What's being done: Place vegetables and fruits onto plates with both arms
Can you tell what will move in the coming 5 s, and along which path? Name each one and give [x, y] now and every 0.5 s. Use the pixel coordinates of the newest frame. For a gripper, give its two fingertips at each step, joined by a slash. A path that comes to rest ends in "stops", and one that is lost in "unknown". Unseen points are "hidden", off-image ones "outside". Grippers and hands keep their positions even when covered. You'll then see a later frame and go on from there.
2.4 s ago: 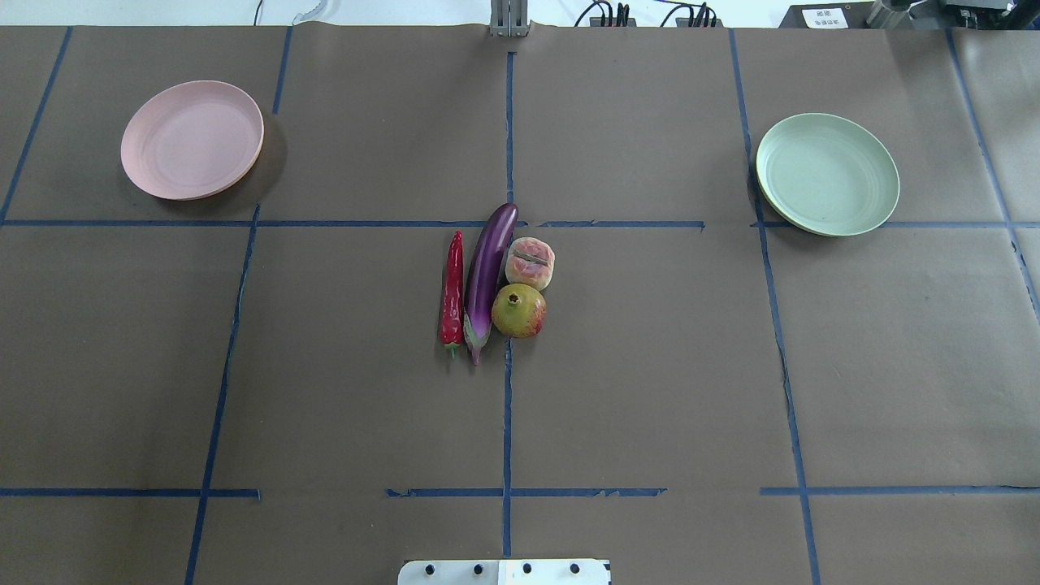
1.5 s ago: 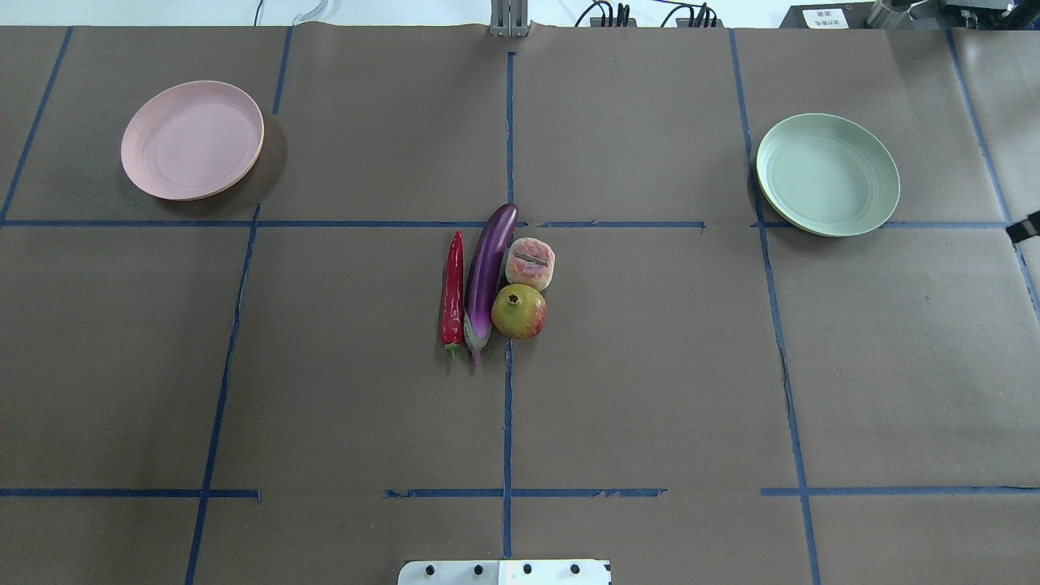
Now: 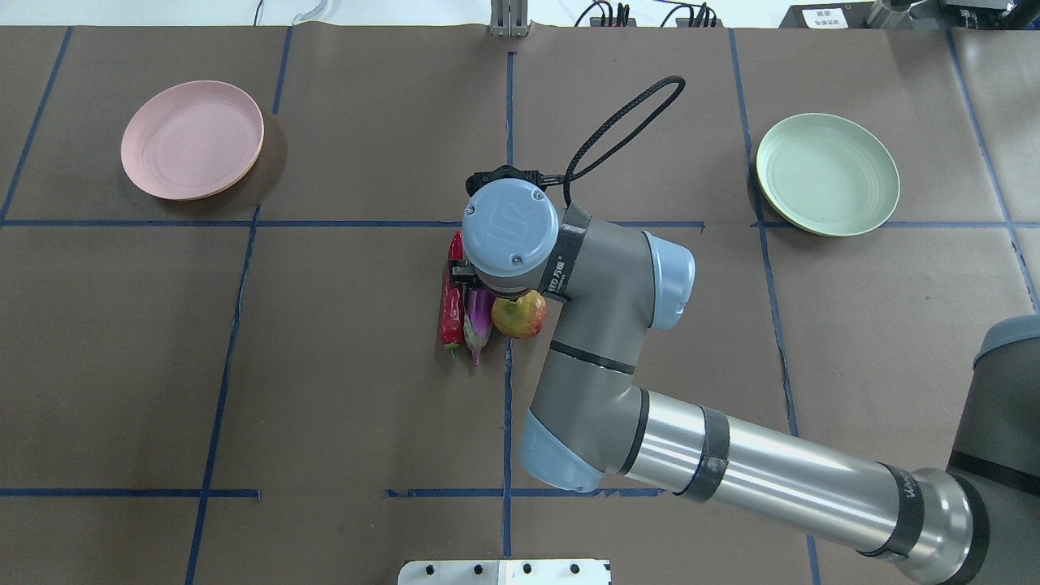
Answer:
green-red pomegranate: [518, 310] [518, 310] [536, 286] [555, 259] [648, 220] [784, 176] [833, 169] [838, 182] stops
robot's right gripper: [477, 285]/[540, 282] [484, 304]/[545, 299] [489, 310]/[543, 305] [502, 272]/[560, 269] [640, 177]/[695, 165] [776, 153]/[819, 140] [817, 174]/[858, 161] [789, 157]/[838, 144] [644, 161]/[701, 157] [495, 216]/[558, 218] [485, 246]/[545, 245]

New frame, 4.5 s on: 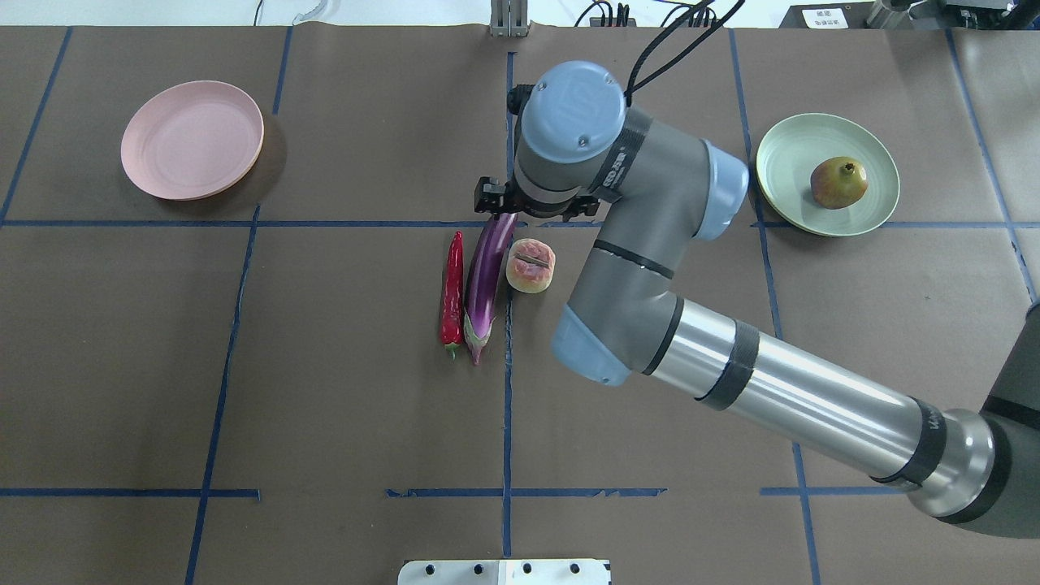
pink flat peach: [530, 265] [530, 265] [535, 269] [534, 271] [544, 246] [654, 164] [786, 132] [786, 140] [785, 148] stops
robot's right gripper: [497, 215]/[560, 217] [485, 245]/[545, 245] [498, 268]/[556, 263] [506, 274]/[559, 268] [513, 246]/[562, 242] [627, 156]/[675, 145] [760, 139]/[801, 122] [773, 151]/[818, 131] [787, 142]/[834, 123] [909, 99]/[961, 91] outside

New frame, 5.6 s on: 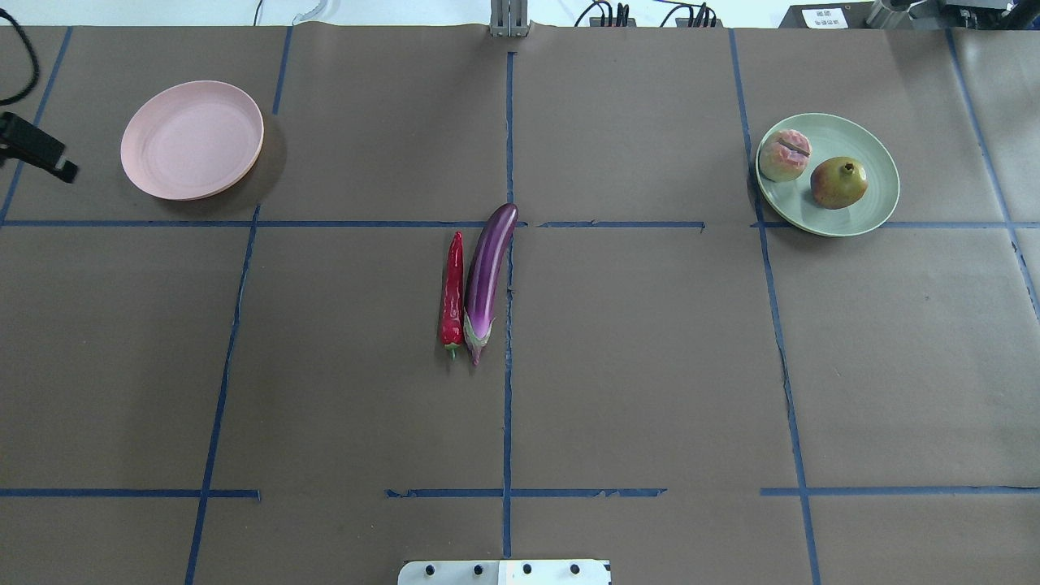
purple eggplant: [488, 278] [488, 278] [488, 278] [488, 278] [488, 278] [492, 273] [428, 189] [315, 140] [233, 135] [179, 132] [185, 132]
robot's left gripper: [10, 165]/[74, 178] [265, 244]/[328, 254] [419, 284]/[480, 285] [456, 301]/[501, 301] [461, 306]/[505, 307] [475, 301]/[499, 301] [426, 220]/[443, 218] [248, 137]/[265, 137] [167, 139]/[181, 141] [158, 146]/[210, 151] [229, 161]/[292, 161]

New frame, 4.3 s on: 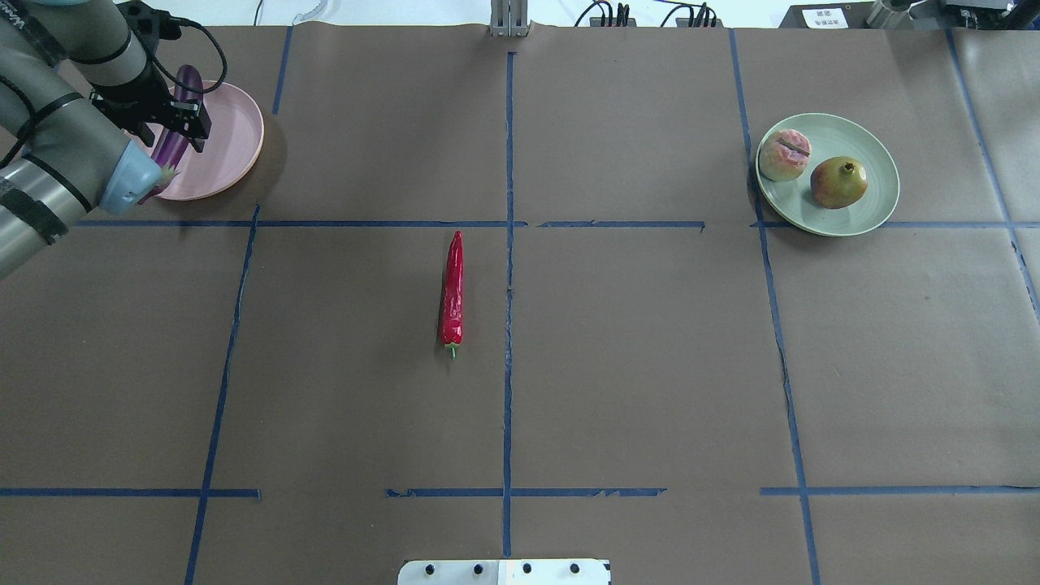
red chili pepper: [453, 294] [453, 294] [453, 294] [453, 294] [453, 294] [422, 254] [371, 199] [245, 136] [213, 134] stops
robot's left gripper: [159, 148]/[199, 153] [186, 141]/[248, 143] [343, 243]/[406, 239] [415, 330]/[474, 328] [427, 345]/[474, 344] [436, 324]/[456, 323] [365, 255]/[384, 254] [214, 173]/[234, 176] [176, 168]/[197, 173] [97, 137]/[156, 150] outside

